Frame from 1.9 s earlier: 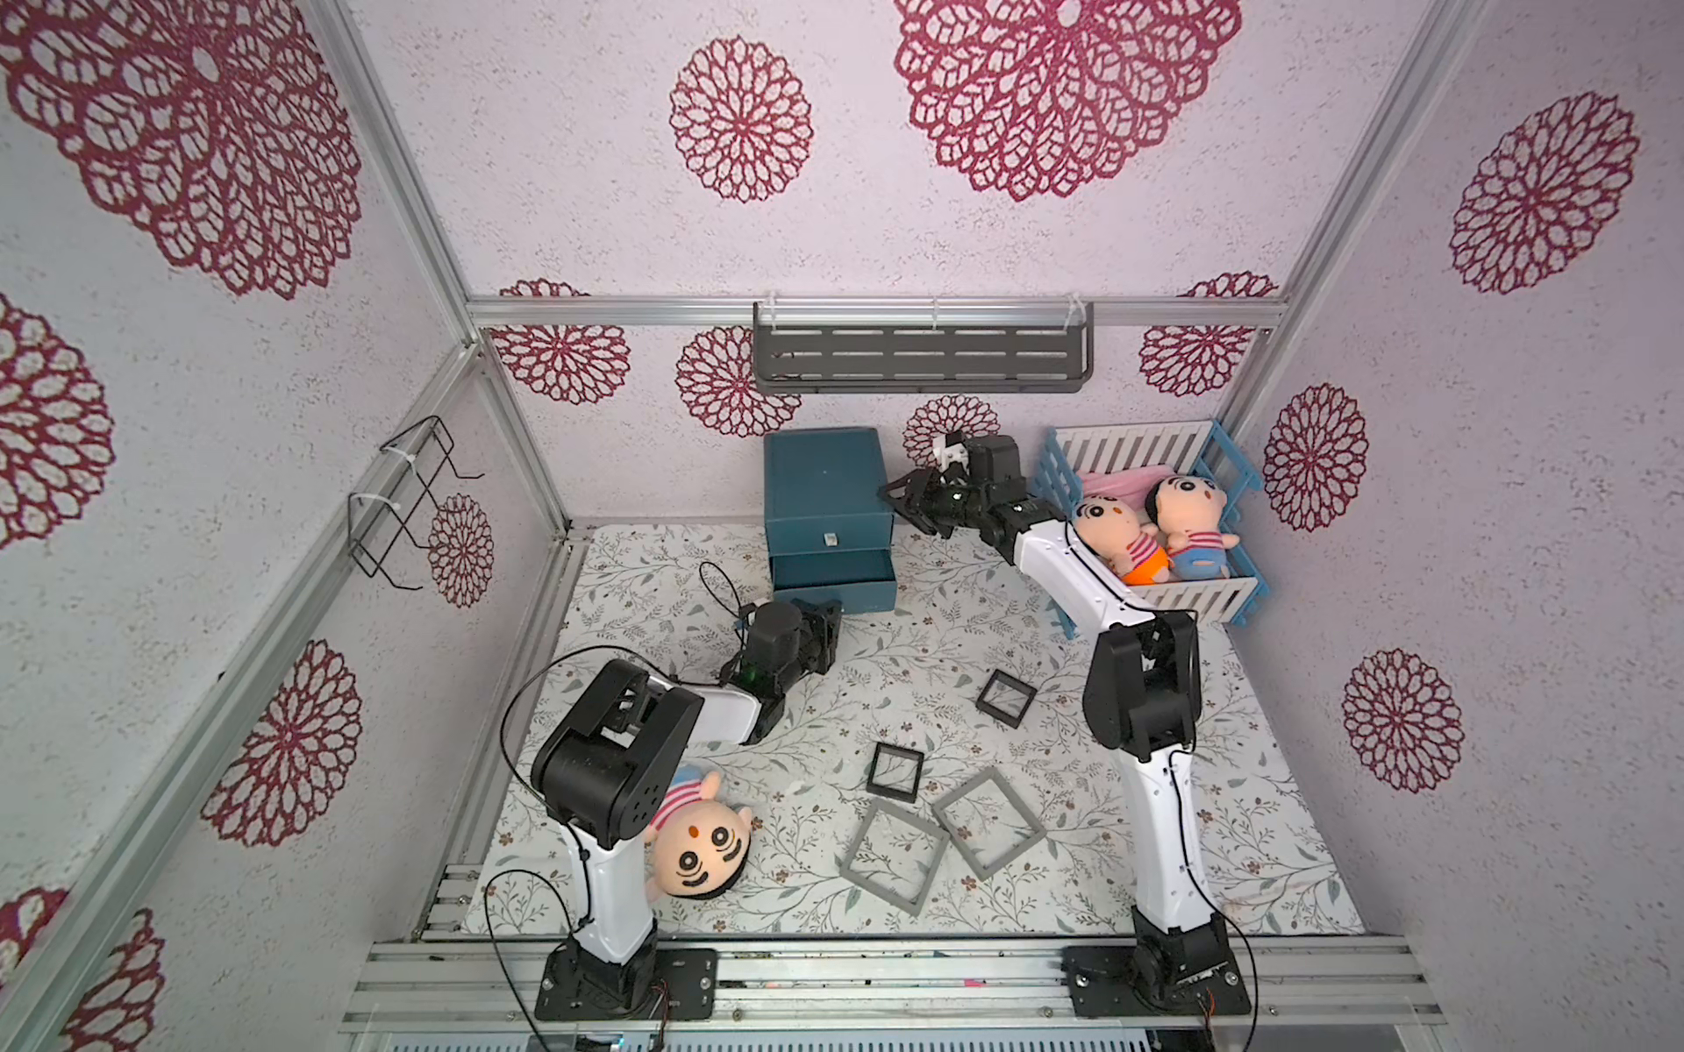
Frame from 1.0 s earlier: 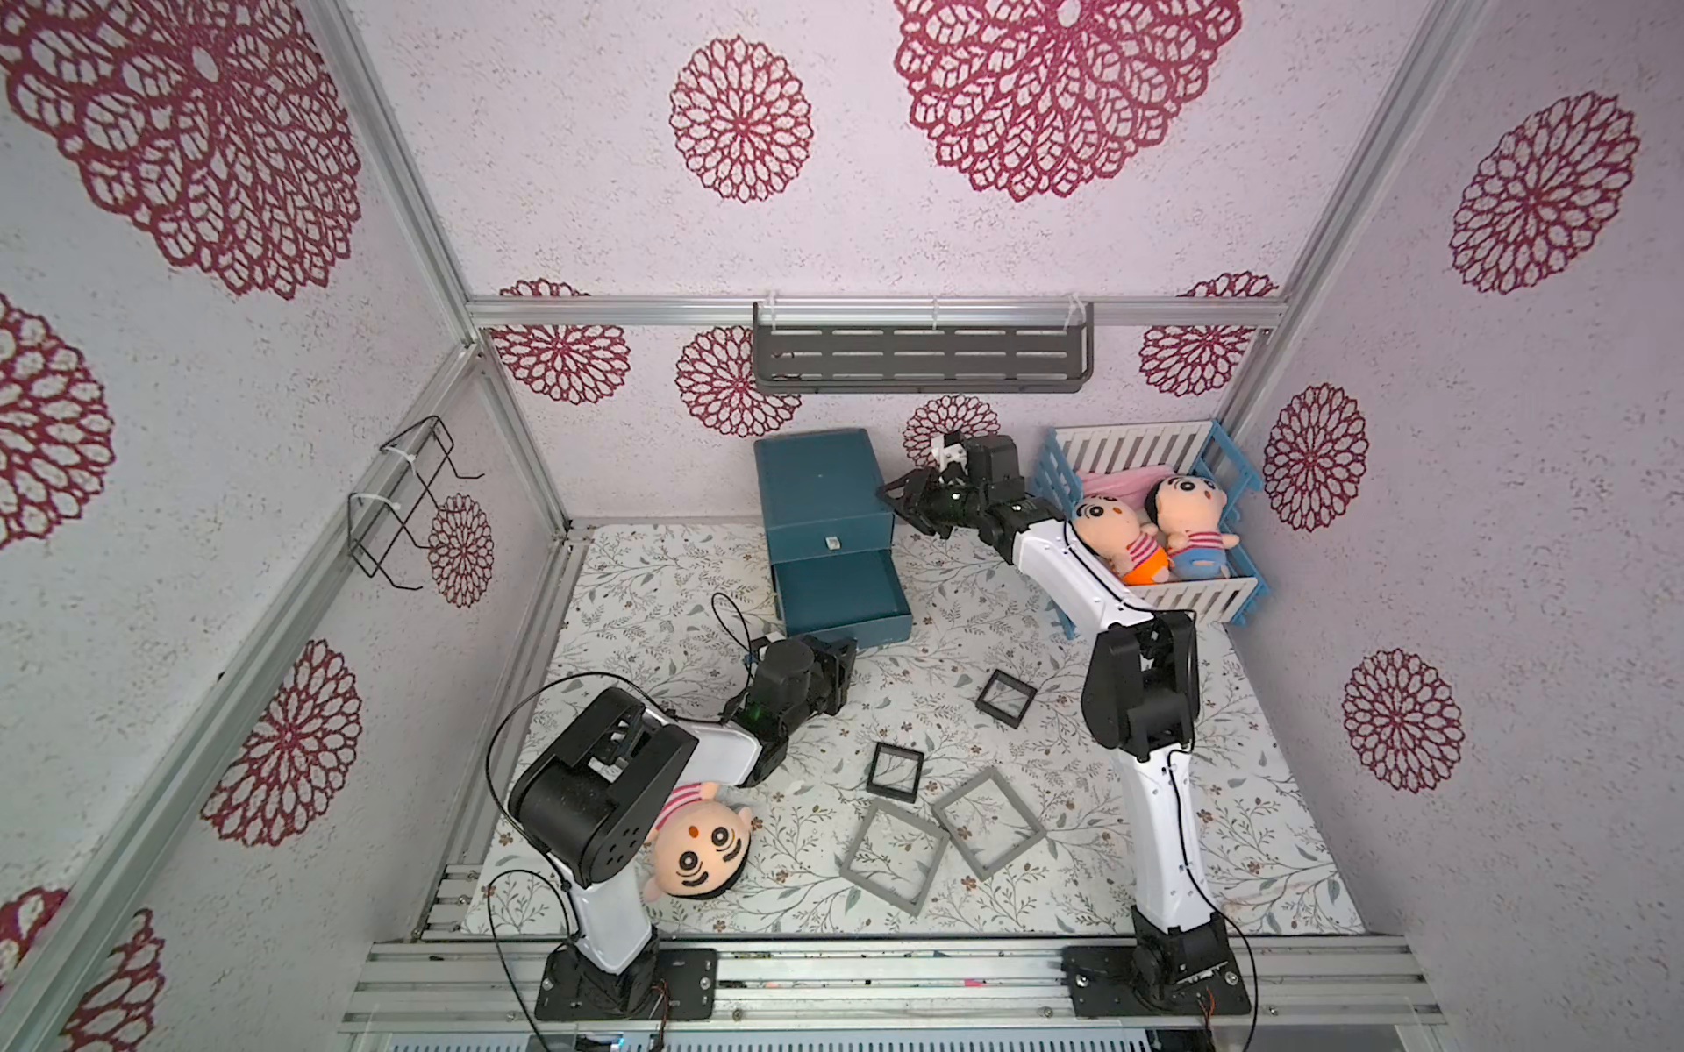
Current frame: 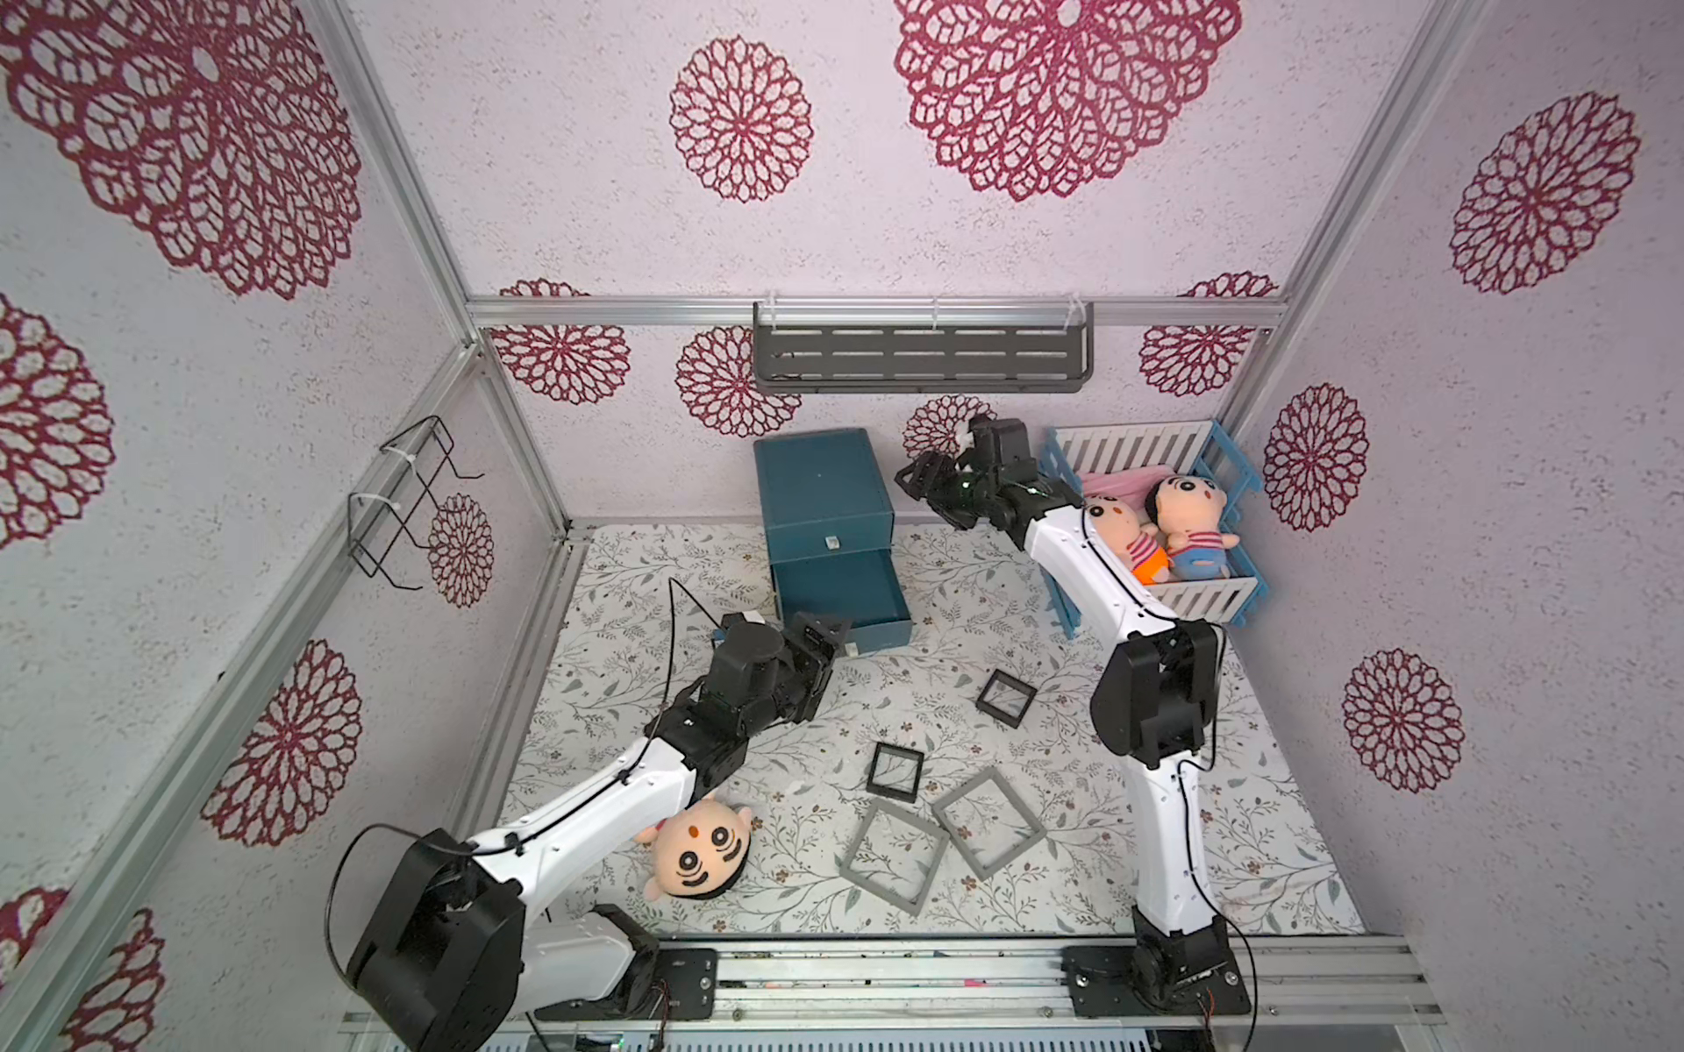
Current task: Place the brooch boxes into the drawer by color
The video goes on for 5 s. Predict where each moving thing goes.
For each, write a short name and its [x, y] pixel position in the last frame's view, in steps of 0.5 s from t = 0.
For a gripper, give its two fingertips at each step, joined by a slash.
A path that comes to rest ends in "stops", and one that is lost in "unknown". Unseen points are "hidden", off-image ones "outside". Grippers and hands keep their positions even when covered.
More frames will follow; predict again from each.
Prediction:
small black brooch box: [1005, 697] [1005, 697] [1005, 697] [1005, 697] [1005, 697] [1005, 697] [995, 683] [933, 636] [857, 604] [818, 593] [809, 601]
robot's left gripper: [829, 670]/[847, 622] [795, 681]/[840, 662] [787, 698]/[836, 697] [786, 699]/[835, 702] [794, 696]/[843, 697] [796, 695]/[844, 696] [791, 692]/[840, 690] [750, 668]/[804, 659] [715, 663]/[773, 650] stops
robot's right gripper: [896, 475]/[927, 497] [942, 574]/[984, 595] [979, 669]/[1035, 700] [976, 676]/[1034, 707] [974, 690]/[1030, 720] [978, 692]/[1019, 714] [971, 685]/[1015, 704] [920, 627]/[970, 635] [832, 606]/[881, 607] [797, 593]/[844, 591] [795, 612]/[841, 609]

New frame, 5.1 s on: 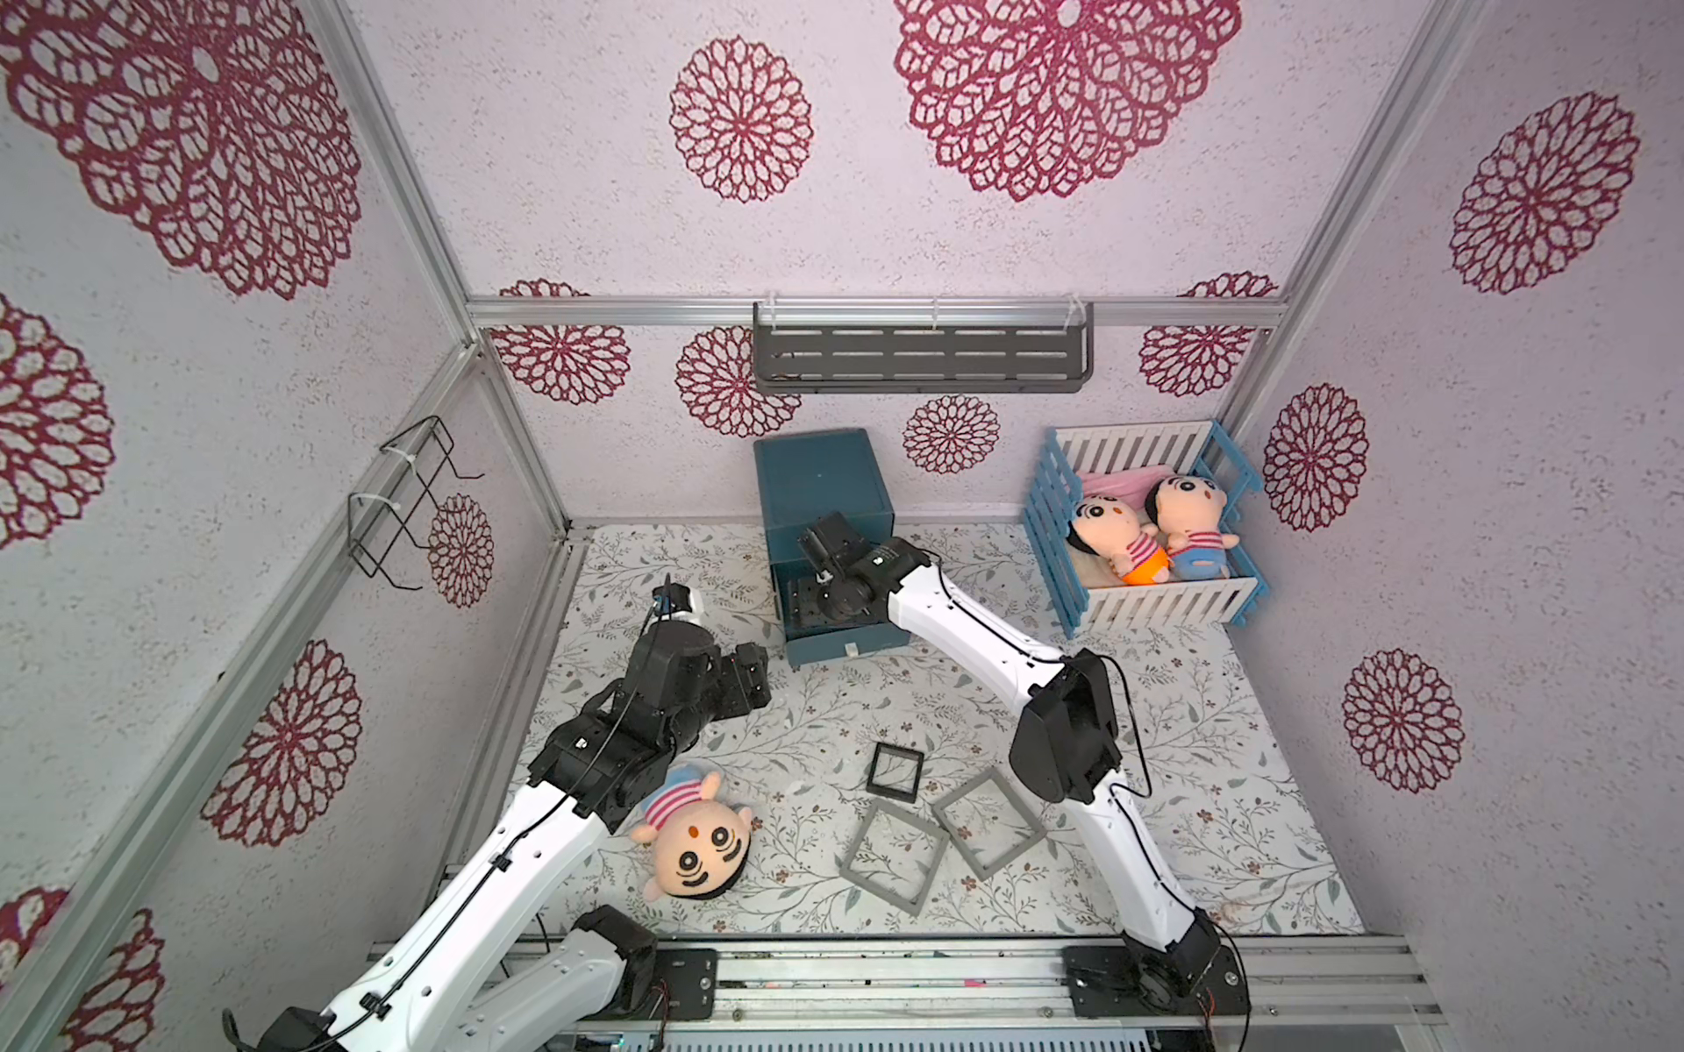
robot's left gripper: [704, 668]/[764, 654] [705, 668]/[764, 654] [710, 670]/[768, 656] [712, 669]/[770, 655] [720, 679]/[777, 668] [734, 725]/[790, 723] [737, 761]/[795, 764] stops
robot's right gripper: [795, 611]/[840, 608] [793, 615]/[838, 612] [788, 615]/[835, 612] [786, 612]/[837, 608] [790, 587]/[842, 584] [820, 652]/[879, 655] [847, 744]/[912, 755] [857, 766]/[921, 784] [861, 776]/[922, 790] stops

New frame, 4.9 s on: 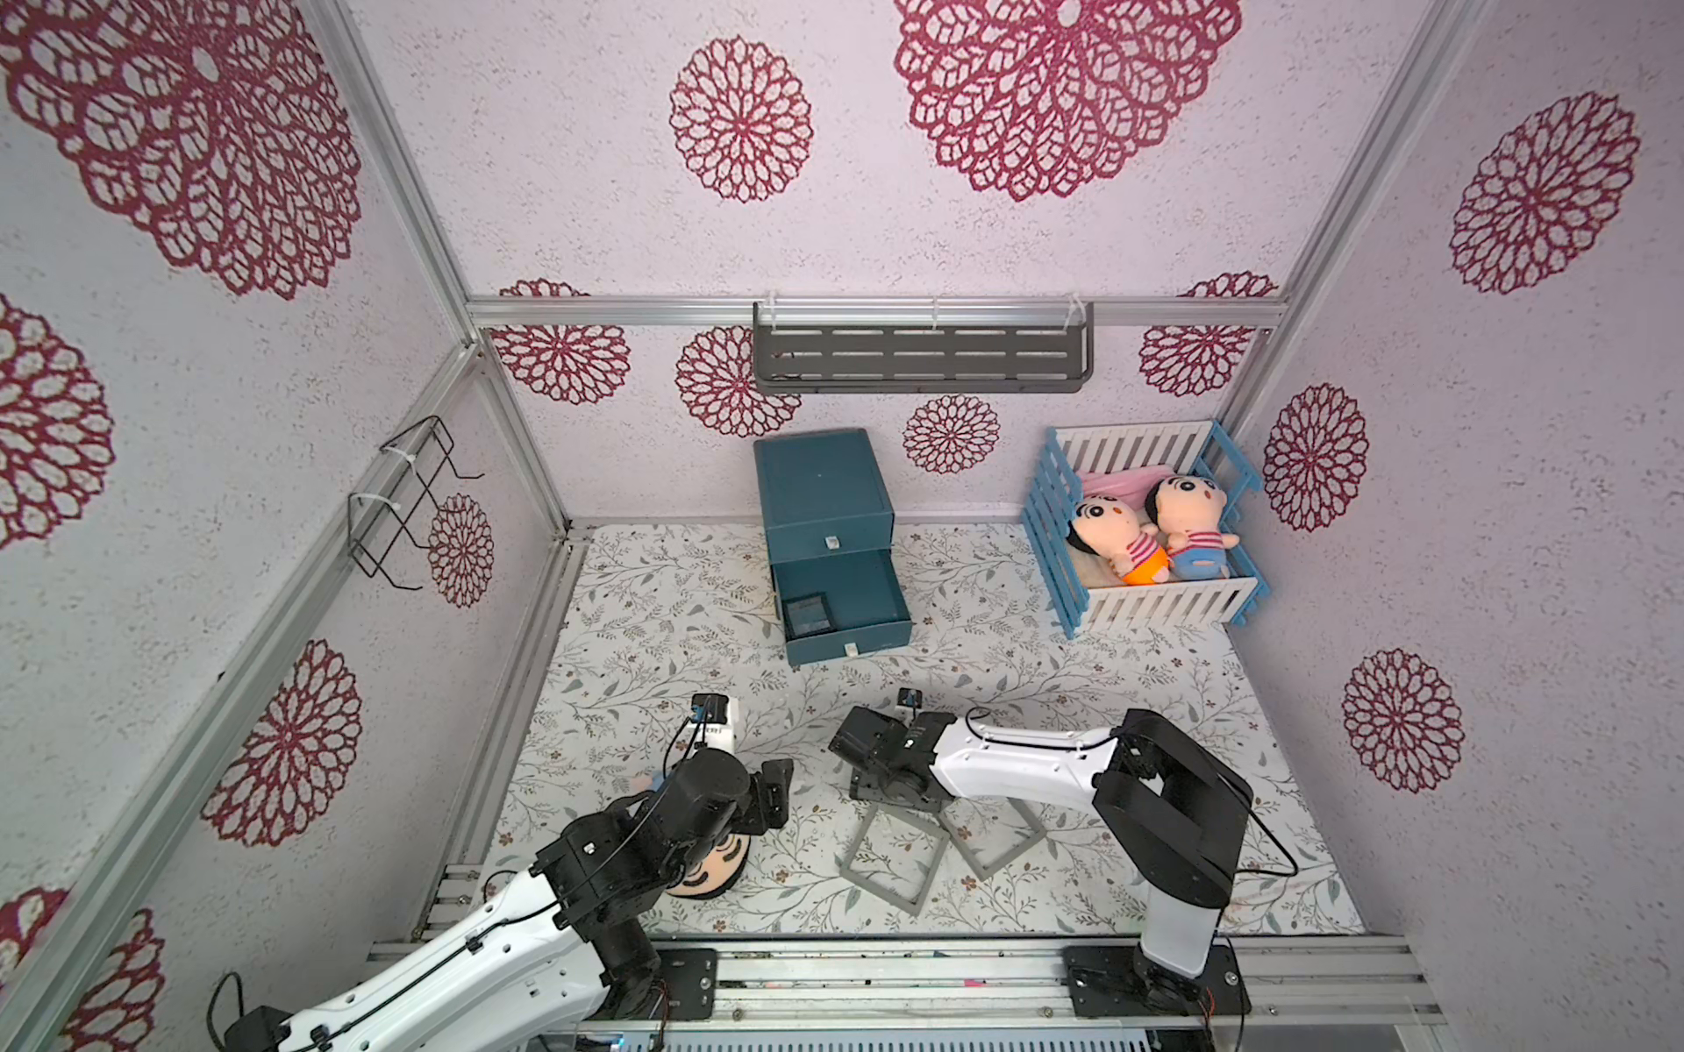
small black brooch box: hidden [879, 757] [881, 681] [868, 617] [860, 584] [860, 594] stops
robot's left gripper: [733, 766]/[792, 767] [739, 756]/[797, 757] [740, 710]/[798, 702] [742, 673]/[799, 661] [737, 651]/[790, 633] [741, 641]/[793, 622] [741, 641]/[793, 619] [740, 617]/[789, 593] [735, 577]/[781, 548] [731, 546]/[772, 517] [746, 538]/[778, 514]
robot's right gripper: [866, 780]/[916, 789] [860, 754]/[911, 761] [864, 678]/[917, 680] [852, 606]/[902, 601] [849, 593]/[896, 586] [847, 605]/[893, 598] [844, 611]/[889, 604] [836, 610]/[888, 602] [836, 580]/[881, 577] [851, 599]/[882, 605] [862, 665]/[881, 683]

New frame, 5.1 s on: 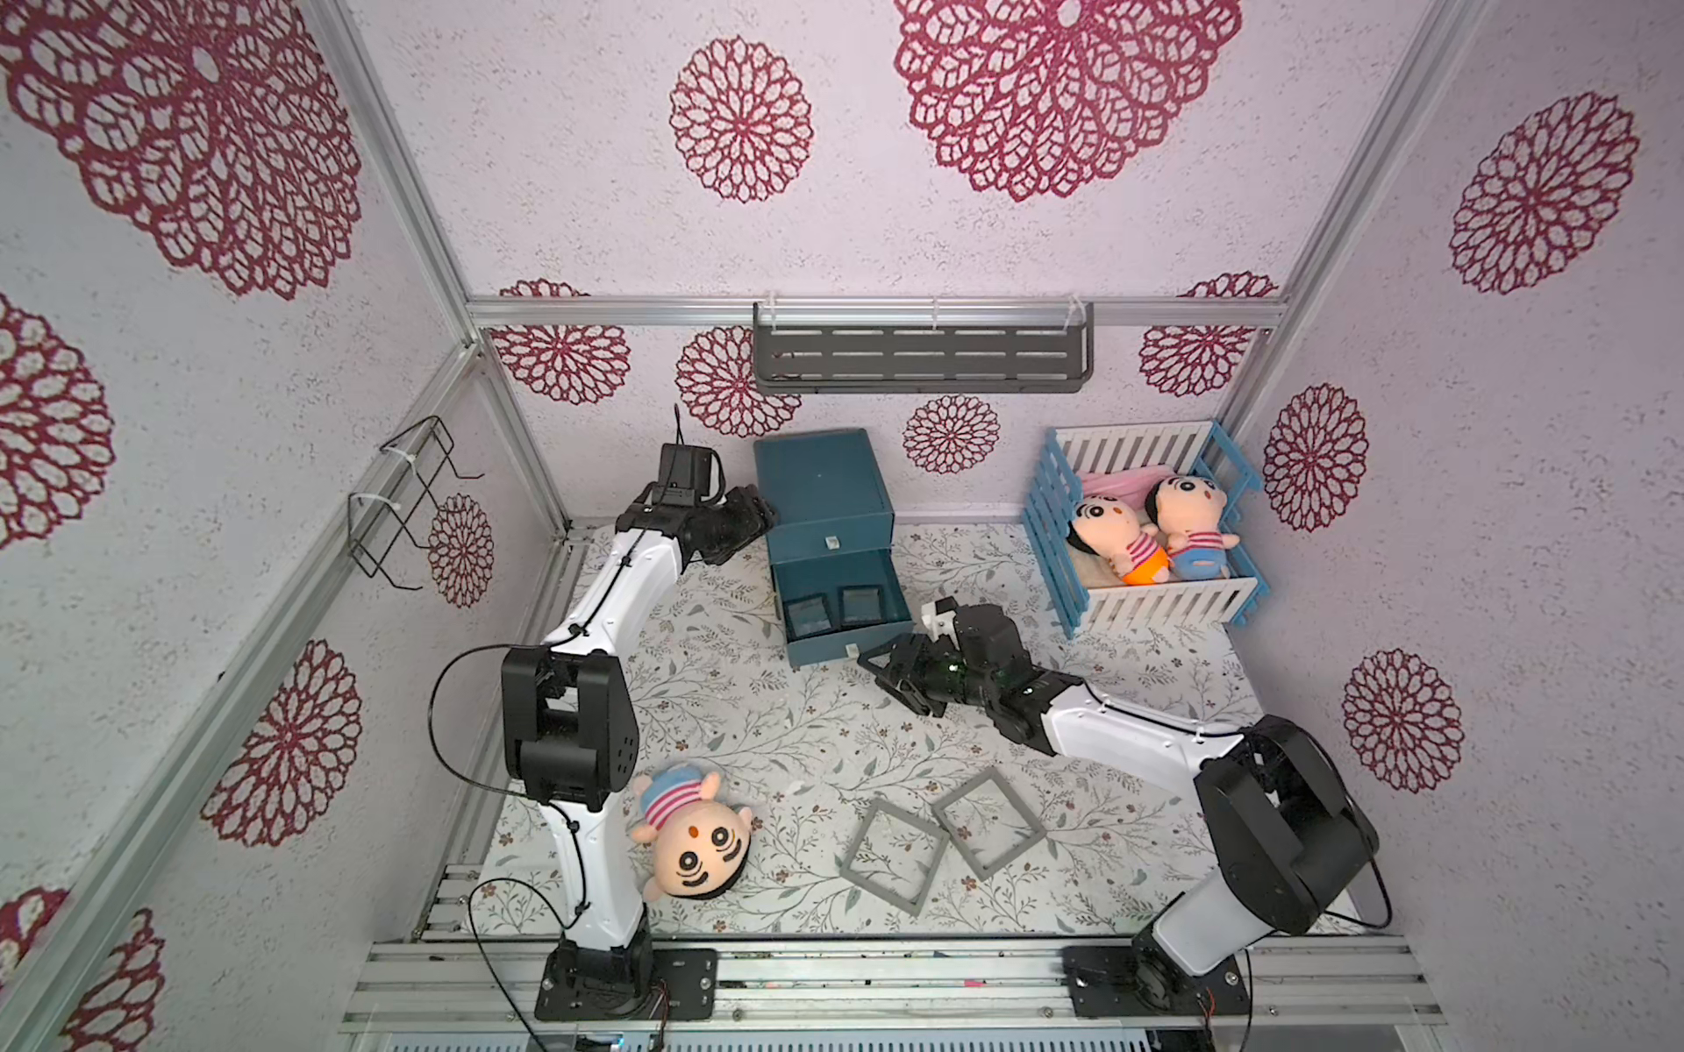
teal drawer: [842, 605] [842, 605] [842, 605] [842, 605] [841, 603] [836, 592] [831, 576] stops
small black brooch box: [808, 615] [808, 615] [808, 615] [808, 615] [806, 609] [801, 593] [797, 568] hidden hidden hidden hidden
small black brooch box: [860, 605] [860, 605] [860, 605] [860, 605] [859, 599] [854, 585] [850, 563] hidden hidden hidden hidden
robot's right gripper: [860, 659]/[876, 679] [855, 658]/[864, 681] [854, 656]/[857, 674] [852, 649]/[853, 662] [849, 645]/[849, 646] [841, 628]/[842, 630] [833, 593]/[833, 594] [829, 577]/[830, 579] [829, 570]/[832, 587] [853, 606]/[858, 634] [842, 605]/[847, 628]

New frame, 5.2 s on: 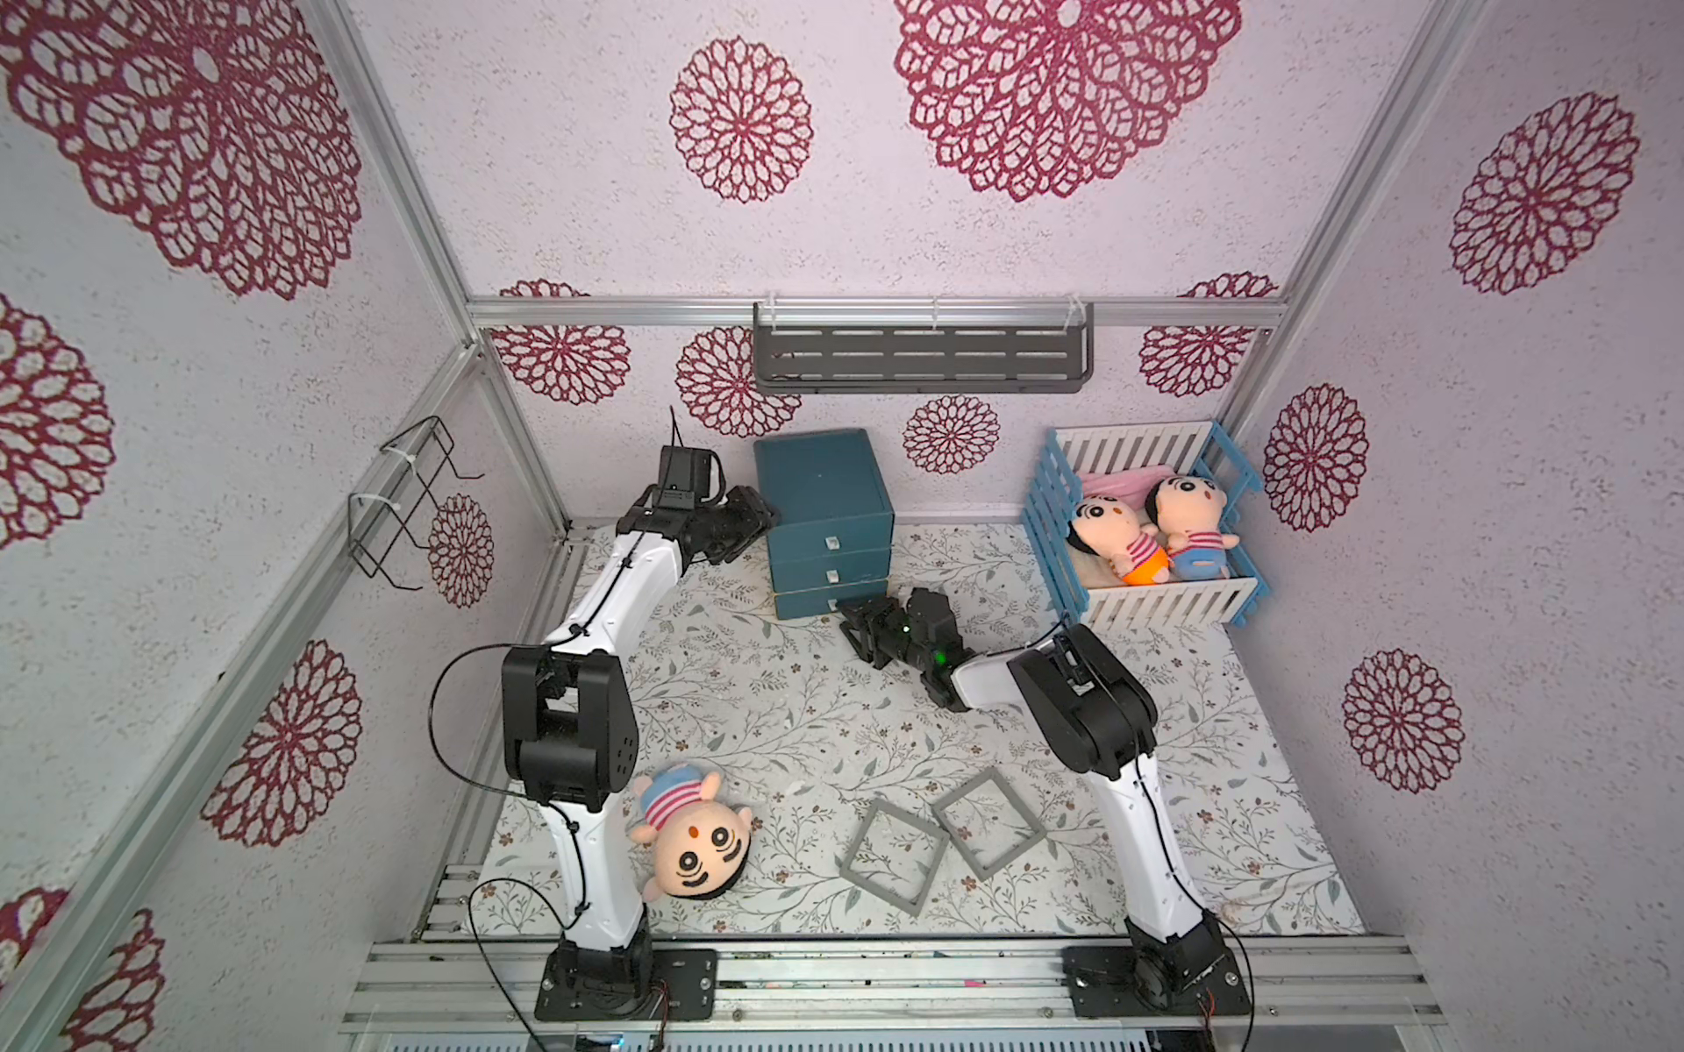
teal drawer: [829, 597] [829, 597] [829, 597] [830, 600] [835, 614] [838, 626] stops
robot's left gripper: [757, 533]/[778, 514] [757, 533]/[778, 514] [757, 533]/[778, 514] [757, 533]/[778, 514] [757, 533]/[778, 514] [757, 533]/[778, 514] [757, 534]/[778, 515] [752, 539]/[780, 515] [741, 559]/[781, 530] [782, 639]/[833, 620] [817, 735]/[871, 733]
robot's right gripper: [837, 602]/[841, 623] [833, 601]/[835, 616] [834, 604]/[834, 605] [835, 611]/[835, 612] [842, 636]/[843, 637] [846, 657]/[846, 658] [851, 677]/[851, 678] [847, 661]/[854, 688] [862, 644]/[876, 671] [915, 681]/[939, 688] [958, 748]/[985, 751]

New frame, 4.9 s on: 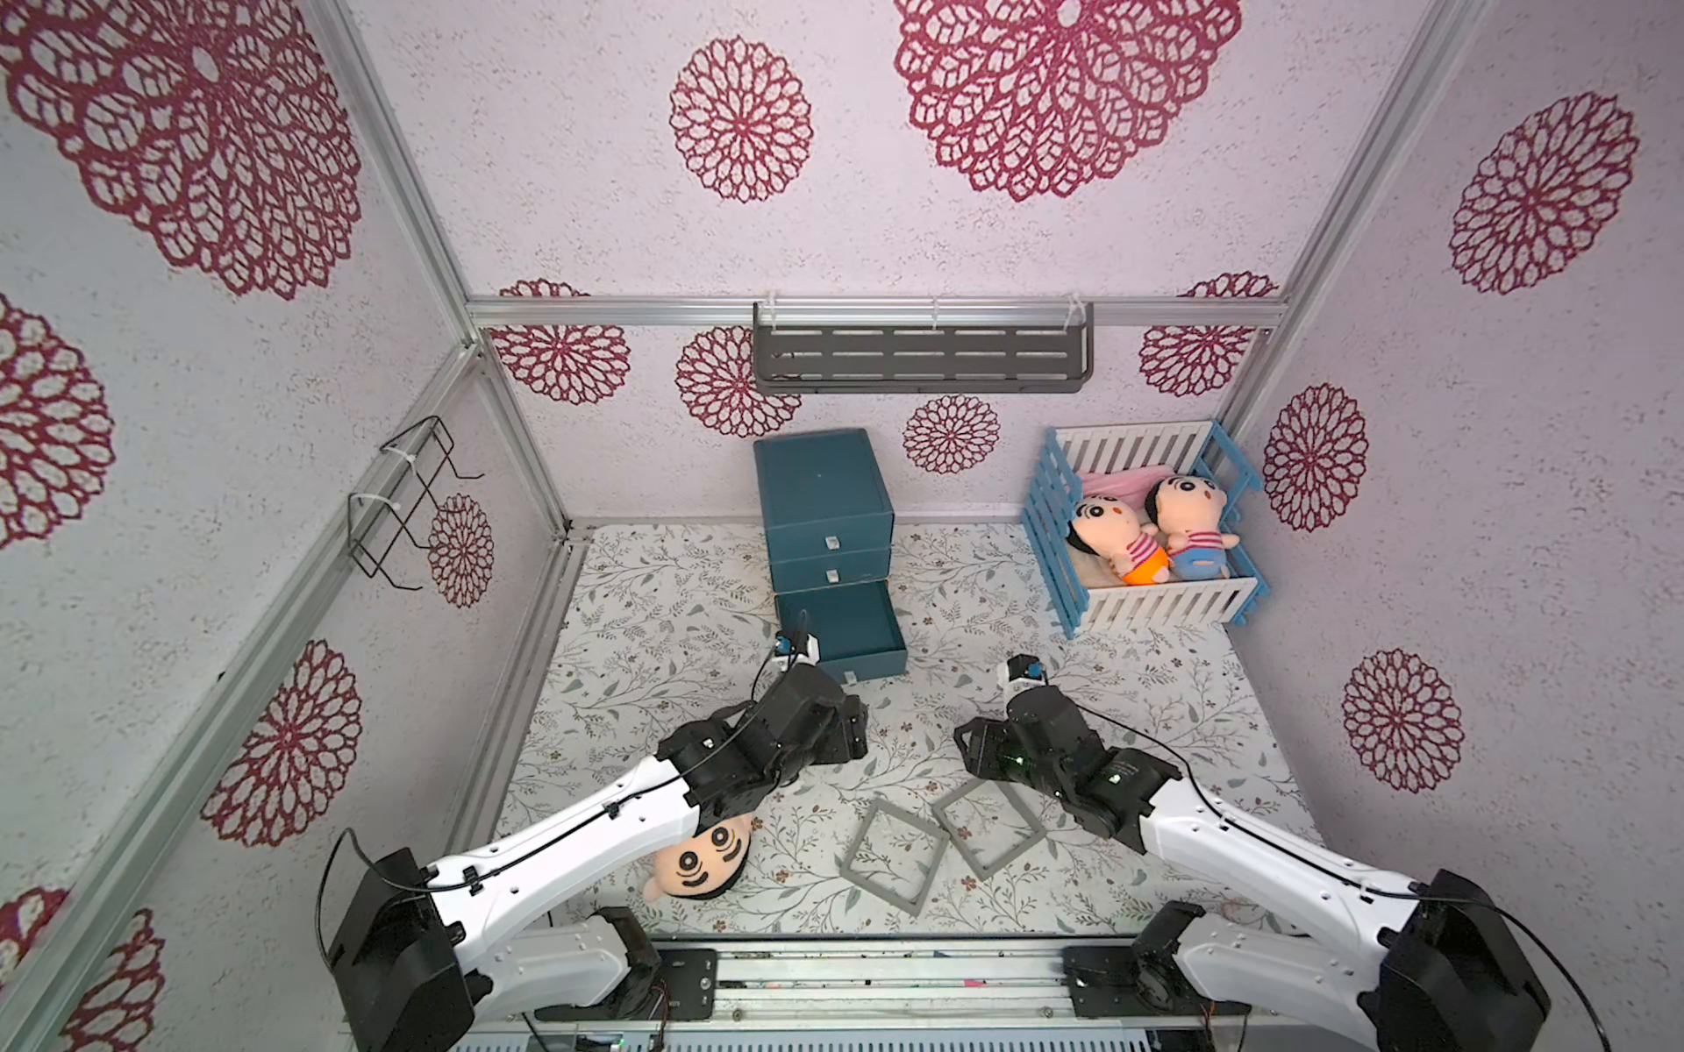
robot's left gripper: [811, 718]/[865, 712] [840, 771]/[895, 776] [841, 776]/[896, 781] [831, 788]/[885, 801] [815, 815]/[859, 842] [831, 821]/[871, 851] [835, 829]/[874, 859] [839, 825]/[878, 854] [839, 826]/[878, 854] [840, 824]/[879, 853] [848, 807]/[888, 835]
robot's right gripper: [954, 735]/[980, 738] [987, 781]/[1016, 785] [998, 810]/[1027, 816] [988, 844]/[1009, 858] [988, 848]/[1007, 871] [1002, 851]/[1018, 870] [1001, 846]/[1014, 863] [1003, 848]/[1016, 864] [1006, 851]/[1016, 863] [1010, 853]/[1015, 859] [1009, 821]/[1015, 827]

